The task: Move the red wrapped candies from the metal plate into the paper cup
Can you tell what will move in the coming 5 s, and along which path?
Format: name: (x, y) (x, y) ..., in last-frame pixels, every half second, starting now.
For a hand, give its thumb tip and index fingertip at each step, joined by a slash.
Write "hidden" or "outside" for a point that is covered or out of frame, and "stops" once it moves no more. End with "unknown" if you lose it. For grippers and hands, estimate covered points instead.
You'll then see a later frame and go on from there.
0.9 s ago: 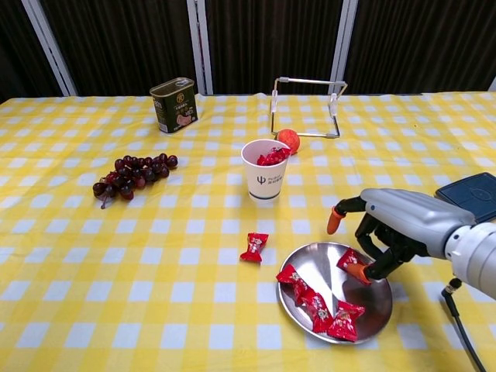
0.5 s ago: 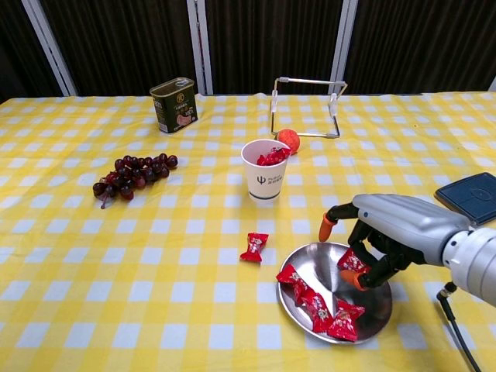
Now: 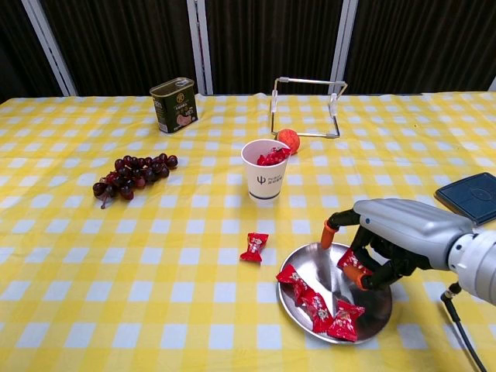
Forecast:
red wrapped candy: (354, 266) (353, 265) (353, 265) (354, 265) (357, 269) (340, 241) (306, 173) (286, 152) (270, 152) (264, 154) (264, 154)
red wrapped candy: (294, 283) (294, 283) (294, 283) (297, 266) (303, 257) stops
red wrapped candy: (317, 310) (317, 310) (317, 310) (310, 294) (308, 289) stops
red wrapped candy: (346, 321) (346, 321) (346, 321) (334, 307) (330, 304) stops
robot hand with orange fingertips: (346, 269)/(325, 246) (350, 269)/(329, 246) (352, 274)/(330, 251) (357, 272)/(338, 253) (360, 274)/(349, 260) (343, 248)/(334, 234) (308, 180)/(303, 167) (287, 158)/(283, 146) (278, 155)/(270, 136) (280, 161)/(269, 133) (279, 200)/(262, 167)

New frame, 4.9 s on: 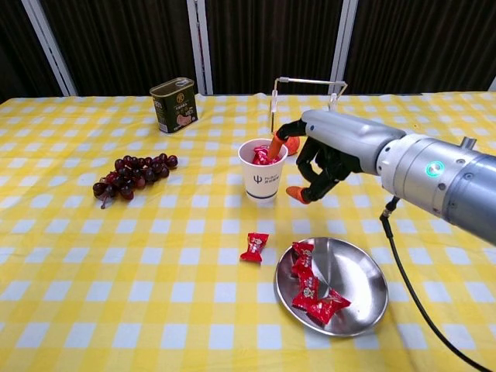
red wrapped candy: (254, 247) (254, 247) (254, 247) (254, 247) (254, 248) (251, 249) (248, 248) (248, 211) (262, 148) (264, 141) (265, 149)
robot hand with orange fingertips: (288, 190)/(270, 158) (246, 239)/(227, 205) (247, 253)/(234, 220) (255, 253)/(246, 229) (261, 260)/(250, 237) (254, 257)/(244, 234) (250, 254)/(245, 240) (251, 216)/(247, 203) (263, 153)/(261, 140) (266, 144)/(263, 130) (272, 152)/(262, 113)

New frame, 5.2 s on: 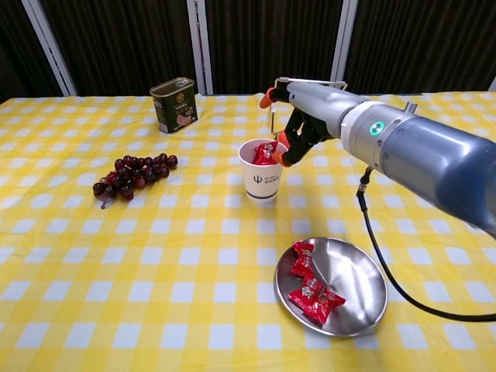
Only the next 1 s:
robot hand with orange fingertips: (274, 155)/(262, 106) (342, 157)/(321, 90) (492, 199)/(446, 103)

